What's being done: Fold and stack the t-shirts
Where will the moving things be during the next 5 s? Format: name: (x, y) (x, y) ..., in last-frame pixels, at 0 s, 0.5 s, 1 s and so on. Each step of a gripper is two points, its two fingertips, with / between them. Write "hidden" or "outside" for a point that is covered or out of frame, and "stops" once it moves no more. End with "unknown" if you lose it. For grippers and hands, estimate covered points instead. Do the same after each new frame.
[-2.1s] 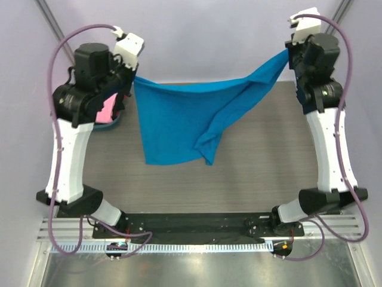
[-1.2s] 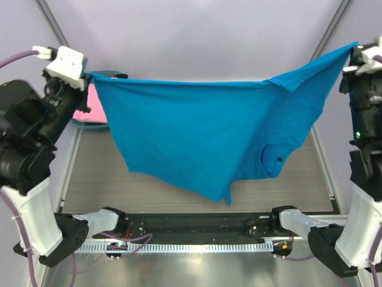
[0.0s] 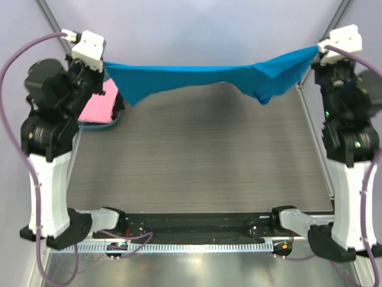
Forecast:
blue t-shirt: (212, 77) (215, 122) (207, 146) (202, 152) (203, 144) (206, 128) (205, 135) (204, 133) (198, 128) (194, 122) (196, 110)
robot's left gripper: (103, 63)/(103, 63) (81, 58)/(81, 58) (134, 84)/(134, 84) (157, 92)/(157, 92) (151, 83)/(151, 83) (149, 73)/(149, 73) (153, 91)/(153, 91) (146, 86)/(146, 86) (135, 72)/(135, 72) (123, 71)/(123, 71) (84, 82)/(84, 82)
robot's right gripper: (328, 43)/(328, 43) (358, 41)/(358, 41) (286, 62)/(286, 62) (259, 92)/(259, 92) (258, 81)/(258, 81) (261, 62)/(261, 62) (257, 91)/(257, 91) (263, 76)/(263, 76) (266, 78)/(266, 78) (276, 57)/(276, 57) (324, 48)/(324, 48)

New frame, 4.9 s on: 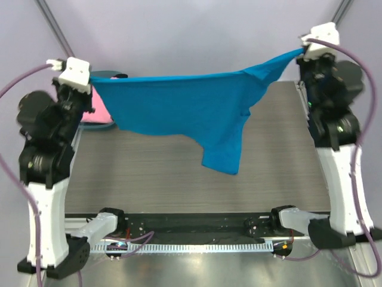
blue t-shirt: (194, 108) (205, 119) (202, 156) (200, 169) (204, 153) (205, 147) (205, 146) (205, 150) (205, 154) stops
robot's left gripper: (89, 78)/(89, 78) (47, 79)/(47, 79) (104, 85)/(104, 85) (142, 113)/(142, 113) (143, 99)/(143, 99) (143, 91)/(143, 91) (141, 93)/(141, 93) (140, 104)/(140, 104) (137, 113)/(137, 113) (137, 124)/(137, 124) (137, 137)/(138, 137)
robot's right gripper: (313, 46)/(313, 46) (378, 43)/(378, 43) (296, 61)/(296, 61) (255, 112)/(255, 112) (255, 87)/(255, 87) (257, 81)/(257, 81) (262, 88)/(262, 88) (266, 97)/(266, 97) (269, 112)/(269, 112) (265, 130)/(265, 130) (263, 133)/(263, 133)

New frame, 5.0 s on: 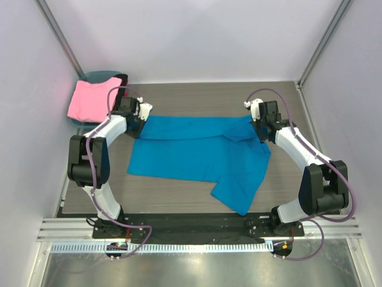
robot's left gripper: (137, 137)/(138, 137) (131, 121)/(140, 124) (145, 131)/(145, 131) (147, 135)/(147, 135) (144, 137)/(144, 137) (144, 137)/(144, 137) (143, 137)/(143, 137) stops
robot's right gripper: (263, 134)/(263, 134) (253, 125)/(262, 120) (234, 139)/(236, 136) (234, 148)/(235, 146) (235, 142)/(237, 140) (236, 136)/(238, 134) (233, 137)/(235, 134) (233, 135)/(233, 135) (232, 132)/(232, 132) (228, 141)/(228, 141) (244, 139)/(248, 135)

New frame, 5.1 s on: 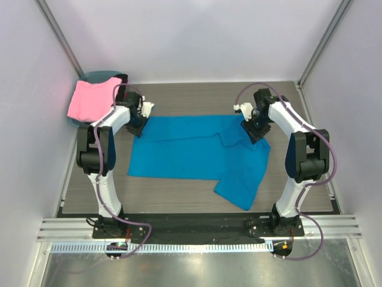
blue t-shirt: (207, 153) (207, 153) (207, 153) (207, 153) (207, 153) (207, 153) (207, 153) (207, 152) (208, 147) (209, 139) (211, 138)
robot's left gripper: (140, 137)/(140, 137) (139, 139)/(139, 139) (138, 139)/(138, 139) (137, 139)/(137, 139) (138, 139)/(138, 139) (137, 135)/(137, 135) (133, 120)/(137, 122) (136, 129)/(138, 130) (136, 130)/(136, 130) (136, 118)/(136, 118) (133, 99)/(134, 100)
robot's right gripper: (251, 143)/(256, 139) (253, 147)/(256, 143) (252, 149)/(255, 146) (254, 148)/(254, 148) (257, 147)/(257, 147) (259, 122)/(263, 119) (254, 118)/(259, 116) (254, 117)/(259, 115) (258, 114)/(258, 114) (258, 102)/(260, 101) (271, 89)/(282, 84)

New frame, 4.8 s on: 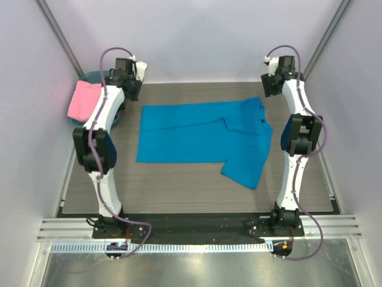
blue t-shirt: (211, 138) (211, 138) (211, 138) (211, 138) (211, 138) (211, 138) (211, 137) (211, 137) (211, 137) (209, 134) (207, 127)
robot's left gripper: (135, 98)/(135, 99) (136, 128)/(137, 128) (132, 131)/(140, 132) (129, 136)/(139, 138) (128, 136)/(137, 138) (124, 156)/(131, 156) (131, 161)/(138, 161) (137, 160)/(142, 160) (140, 163)/(140, 163) (138, 155)/(138, 155) (137, 136)/(137, 136)
robot's right gripper: (266, 94)/(276, 90) (253, 147)/(258, 140) (256, 185)/(256, 175) (254, 189)/(253, 180) (253, 189)/(253, 187) (254, 184)/(254, 184) (254, 180)/(254, 180) (253, 179)/(253, 179) (253, 177)/(253, 177) (257, 153)/(257, 153) (260, 123)/(260, 123)

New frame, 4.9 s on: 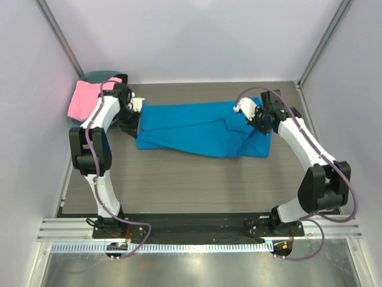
robot's left gripper: (137, 138)/(137, 138) (138, 131)/(138, 131) (132, 127)/(137, 128) (135, 127)/(139, 128) (148, 139)/(151, 140) (146, 142)/(149, 142) (144, 140)/(146, 140) (143, 138)/(148, 141) (147, 142)/(151, 146) (147, 146)/(149, 148) (146, 165)/(146, 165)
robot's right gripper: (260, 127)/(260, 127) (257, 99)/(257, 99) (254, 96)/(257, 93) (264, 115)/(269, 111) (262, 133)/(267, 131) (263, 135)/(266, 134) (272, 133)/(272, 133) (270, 132)/(274, 131) (271, 124)/(276, 122) (270, 127)/(275, 125) (270, 114)/(275, 111)

